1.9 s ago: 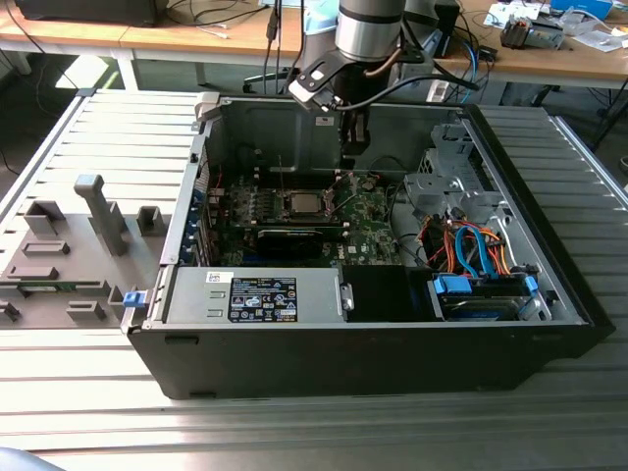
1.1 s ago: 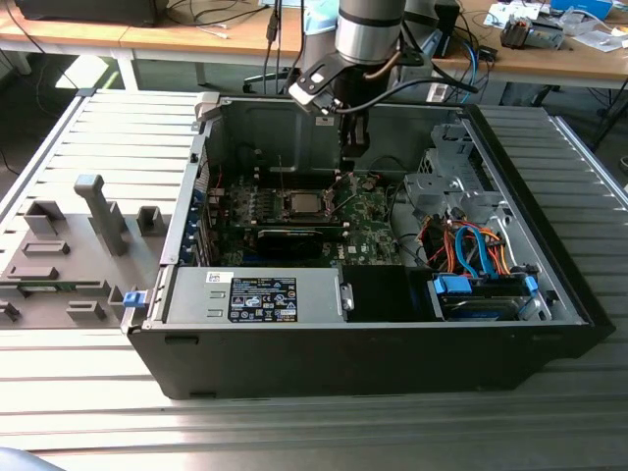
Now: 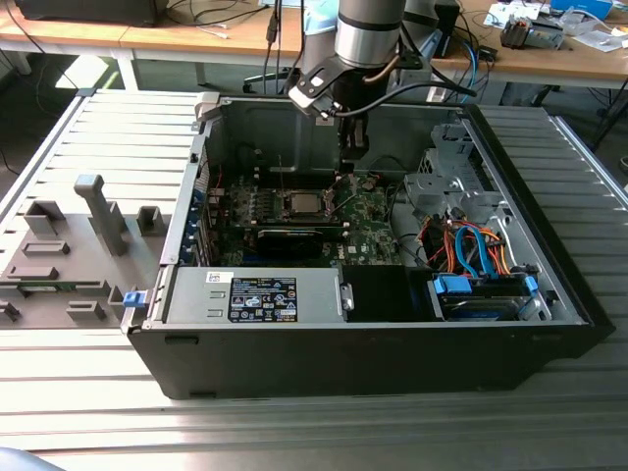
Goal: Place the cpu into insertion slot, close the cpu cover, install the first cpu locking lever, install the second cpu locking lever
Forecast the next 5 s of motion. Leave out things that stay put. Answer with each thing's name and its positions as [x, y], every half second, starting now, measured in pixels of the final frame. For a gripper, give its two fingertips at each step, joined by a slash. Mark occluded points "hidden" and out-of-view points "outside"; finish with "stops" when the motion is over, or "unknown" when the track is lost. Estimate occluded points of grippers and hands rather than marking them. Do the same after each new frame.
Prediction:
gripper: [345, 172]/[345, 172] [345, 173]/[345, 173] [345, 174]/[345, 174] [345, 175]/[345, 175] [344, 176]/[344, 176] [346, 177]/[346, 177] [351, 177]/[351, 177] [355, 177]/[355, 177] [360, 177]/[360, 177] [367, 177]/[367, 177] [368, 179]/[368, 178]

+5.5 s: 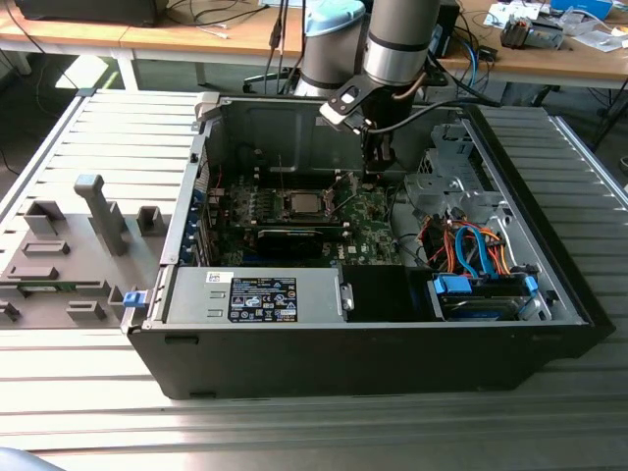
gripper: [367, 183]/[367, 183] [366, 186]/[366, 186] [362, 186]/[362, 186] [359, 186]/[359, 185] [357, 186]/[357, 185] [355, 186]/[355, 185] [353, 186]/[353, 185] stops

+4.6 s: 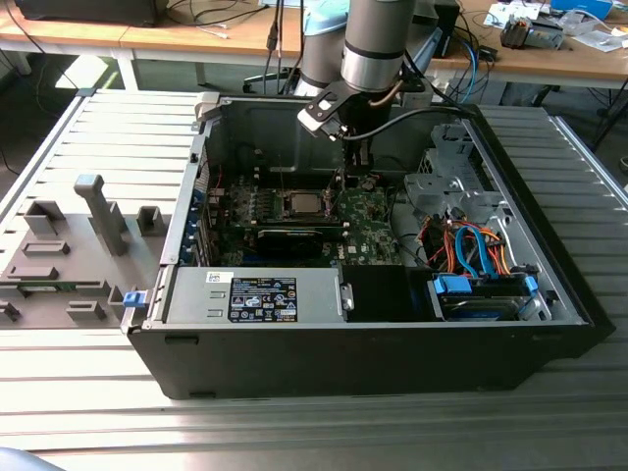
gripper: [349, 186]/[349, 185] [348, 186]/[348, 185] [347, 186]/[347, 185] [345, 186]/[345, 185] [343, 186]/[343, 185] [342, 186]/[342, 185] [340, 186]/[340, 186] [338, 186]/[338, 186] [332, 186]/[332, 186] stops

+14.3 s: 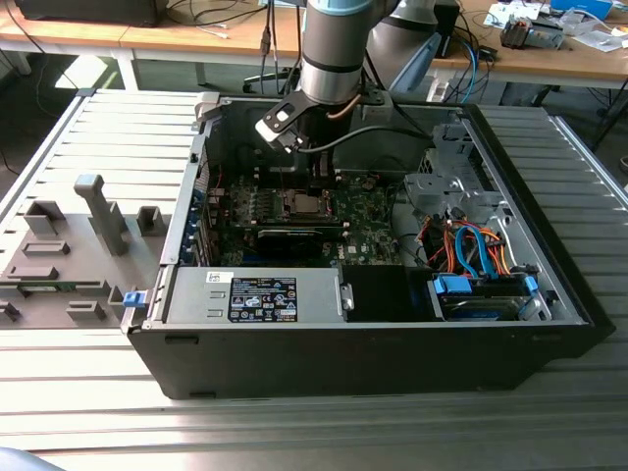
gripper: [314, 195]/[314, 195] [314, 196]/[314, 196] [312, 197]/[312, 196] [311, 197]/[310, 197] [309, 198]/[309, 197] [308, 198]/[308, 198] [307, 198]/[307, 198] [306, 199]/[306, 199] stops

